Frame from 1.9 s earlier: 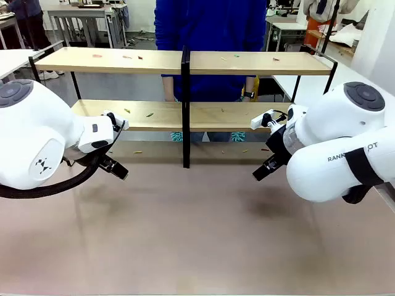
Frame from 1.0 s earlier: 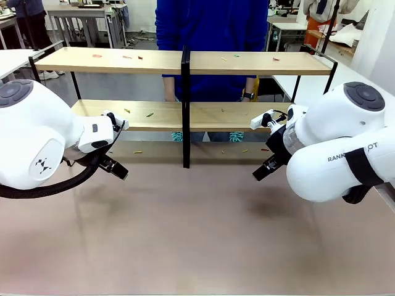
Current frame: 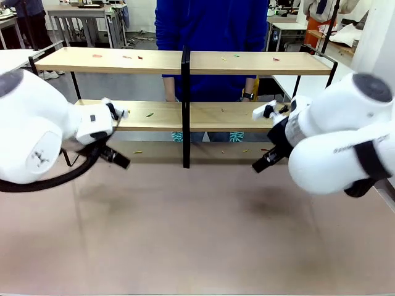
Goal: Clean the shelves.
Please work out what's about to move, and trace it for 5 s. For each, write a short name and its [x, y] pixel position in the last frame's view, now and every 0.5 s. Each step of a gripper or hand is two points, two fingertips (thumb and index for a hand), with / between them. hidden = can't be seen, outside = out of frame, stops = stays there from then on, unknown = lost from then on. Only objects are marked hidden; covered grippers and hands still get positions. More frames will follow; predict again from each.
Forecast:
teal microfiber duster: [237, 126] [236, 126] [236, 126] [230, 123] [212, 79] [222, 9] [230, 1] [241, 5] [252, 15] stops
hand on the right: [238, 116]/[241, 122] [238, 116]/[241, 122] [238, 116]/[241, 122] [234, 108]/[237, 115] [223, 79]/[223, 86] [213, 0]/[210, 6] [233, 0]/[232, 1] [232, 0]/[230, 6] [241, 12]/[238, 20] [238, 11]/[236, 18] [236, 10]/[233, 17]
robot's left gripper: [128, 166]/[106, 153] [86, 106]/[63, 88] [89, 96]/[65, 79] [79, 59]/[47, 44] [53, 46]/[15, 38] [65, 53]/[27, 45] stops
robot's right gripper: [276, 155]/[254, 169] [332, 122]/[301, 125] [321, 105]/[290, 106] [315, 75]/[283, 76] [312, 80]/[282, 81] [314, 79]/[284, 79] [316, 71]/[285, 69] [324, 61]/[290, 57] [320, 64]/[287, 53] [317, 67]/[283, 57] [316, 67]/[282, 57]

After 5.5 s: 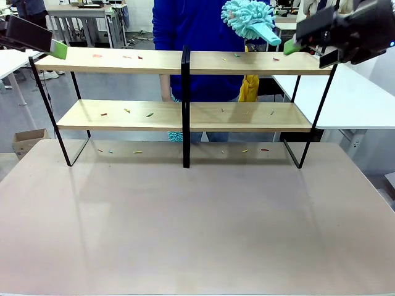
teal microfiber duster: [251, 20] [254, 19] [253, 18] [252, 18] [253, 18] [253, 19] [255, 17] [295, 9] hidden hidden hidden
teal microfiber duster: [174, 123] [174, 123] [175, 123] [175, 123] [175, 123] [175, 123] [176, 123] [181, 125] [176, 131] [172, 134] [177, 131]
hand on the left: [172, 108]/[169, 114] [172, 108]/[169, 114] [173, 108]/[169, 114] [173, 108]/[169, 114] [173, 108]/[169, 114] [173, 108]/[170, 115] [174, 110]/[170, 117] [180, 115]/[177, 121] [171, 132]/[167, 137] [169, 138]/[164, 144] [175, 131]/[172, 139]
hand on the right: [233, 9]/[231, 15] [236, 8]/[234, 15] [237, 8]/[234, 14] [236, 7]/[233, 14] [237, 7]/[234, 14] [236, 8]/[234, 15] [228, 9]/[223, 14] [229, 96]/[237, 106] [239, 130]/[244, 135] [235, 139]/[240, 144] [226, 135]/[230, 140]
robot's right gripper: [318, 64]/[287, 48] [327, 42]/[310, 7] [280, 40]/outside [276, 46]/[273, 8] [263, 39]/[261, 18] [261, 38]/[259, 23] [263, 33]/[263, 28] [315, 21]/[315, 15] outside outside outside

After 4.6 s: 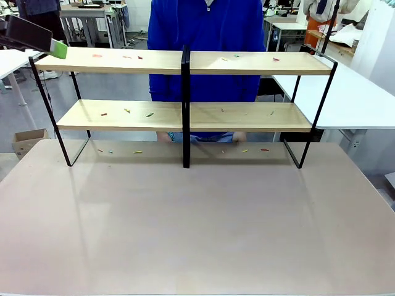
teal microfiber duster: hidden hidden hidden [373, 85] [367, 133] [333, 120] [343, 124] [354, 128] [360, 130] [332, 128] [297, 121]
teal microfiber duster: [172, 134] [179, 131] hidden [204, 108] [202, 117] [209, 131] [236, 131] [262, 131] [283, 130] [280, 125] [260, 118]
red paper scrap: [265, 150] [265, 150] [265, 150] [265, 150] [265, 150] [265, 150] hidden hidden hidden hidden [314, 154]
hand on the left: [169, 139]/[164, 145] [177, 129]/[173, 137] [195, 107]/[190, 113] [198, 87]/[193, 91] [207, 95]/[198, 98] [222, 103]/[214, 108] [239, 102]/[232, 107] [257, 101]/[250, 107] [270, 100]/[263, 105] [263, 94]/[256, 99] [240, 93]/[232, 97]
hand on the right: [234, 139]/[238, 144] [223, 134]/[228, 139] [227, 110]/[230, 117] [249, 118]/[252, 125] [251, 113]/[254, 121] [253, 104]/[256, 111] outside outside outside outside outside
robot's right gripper: outside outside outside outside outside [380, 140]/[377, 137] [372, 143]/[370, 140] [346, 138]/[344, 135] outside [381, 141]/[379, 137] [331, 140]/[328, 137]

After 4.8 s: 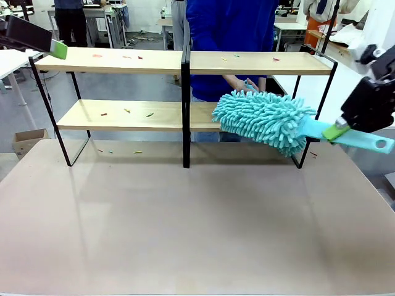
teal microfiber duster: [298, 127] [296, 112] [269, 118] [249, 122] [261, 115] [282, 118] [295, 120] [285, 126] [328, 151] [372, 81] [386, 14]
teal microfiber duster: [276, 117] [236, 118] [204, 128] [178, 136] hidden hidden [192, 122] [213, 50] [211, 14] [211, 29] [236, 38]
hand on the left: [257, 89]/[249, 94] [213, 97]/[207, 102] [193, 117]/[188, 123] [176, 134]/[173, 140] [174, 134]/[169, 140] [175, 125]/[171, 131] [180, 105]/[176, 111] [193, 45]/[188, 54] [199, 15]/[196, 27] [211, 14]/[205, 25] [234, 14]/[227, 25]
hand on the right: outside outside outside [244, 125]/[247, 131] [248, 136]/[252, 140] [247, 133]/[248, 138] [250, 124]/[251, 130] [256, 116]/[259, 124] stops
robot's right gripper: [330, 141]/[328, 138] [323, 130]/[320, 127] [288, 136]/[285, 134] [267, 141]/[265, 139] [278, 137]/[275, 135] [309, 139]/[305, 137] [303, 143]/[299, 141] [297, 142]/[293, 140] outside outside outside

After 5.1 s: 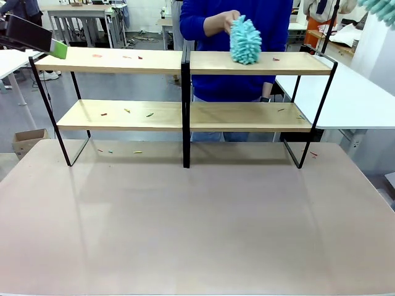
teal microfiber duster: [388, 10] [380, 18] [364, 102] [363, 171] [358, 190] [332, 163] [299, 133] [291, 128] [292, 125] [311, 121] [321, 114]
teal microfiber duster: [243, 38] [276, 44] [294, 44] [301, 33] [268, 74] [211, 123] [175, 127] hidden hidden [170, 87] [160, 24]
red paper scrap: [276, 59] hidden hidden [327, 154] hidden hidden [327, 154] stops
hand on the left: [239, 14]/[232, 26] [265, 21]/[260, 33] [276, 24]/[273, 34] [277, 22]/[274, 33] [248, 60]/[244, 69] [201, 105]/[196, 112] [172, 119]/[168, 125] [170, 129]/[166, 134] [168, 121]/[164, 127] [161, 69]/[156, 76] [146, 10]/[141, 21]
hand on the right: [259, 118]/[262, 125] [262, 117]/[265, 124] outside [264, 118]/[267, 125] [263, 118]/[266, 125] [257, 119]/[260, 126] [249, 125]/[252, 131] [244, 132]/[248, 137] [242, 130]/[246, 136] [243, 119]/[246, 126] [244, 116]/[247, 123]
robot's right gripper: outside outside outside outside outside [387, 183]/[388, 183] [344, 157]/[342, 156] [325, 151]/[323, 150] [309, 146]/[306, 145] [337, 140]/[333, 138] [333, 136]/[329, 134]

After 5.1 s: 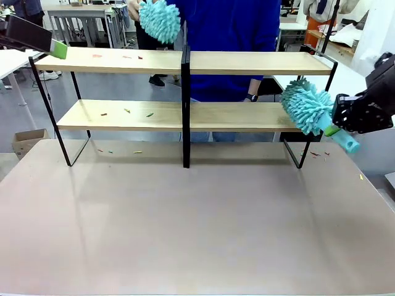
teal microfiber duster: [318, 113] [302, 115] [351, 142] [364, 86] [377, 30] [370, 31] [358, 147] [349, 141] [299, 128] [286, 119] [317, 115]
teal microfiber duster: [157, 19] [125, 28] [73, 38] [98, 24] [122, 9] [190, 76] [177, 128] [172, 133] hidden [169, 125] [147, 60]
orange-pink paper scrap: [97, 56] [97, 56] [59, 62] [75, 117] [92, 172] [96, 183] stops
red paper scrap: [140, 58] hidden hidden hidden [80, 170] stops
hand on the left: [143, 5]/[139, 17] [113, 4]/[107, 12] [61, 2]/[52, 12] [81, 2]/[74, 10] [101, 1]/[96, 8] [152, 50]/[143, 55] [178, 113]/[173, 120] [170, 133]/[167, 139] [167, 139]/[162, 144] [161, 113]/[156, 119] [132, 36]/[128, 44]
hand on the right: [244, 115]/[247, 122] [239, 118]/[243, 125] [235, 126]/[235, 133] [240, 122]/[241, 129] [245, 119]/[247, 125] [249, 116]/[252, 123] [243, 118]/[246, 125] [238, 134]/[240, 139] [238, 138]/[241, 143] [236, 134]/[238, 139] [238, 121]/[241, 128]
robot's right gripper: [330, 136]/[326, 134] [322, 139]/[320, 137] outside outside outside outside outside outside [330, 147]/[327, 146] [309, 136]/[305, 134] [332, 133]/[328, 131]

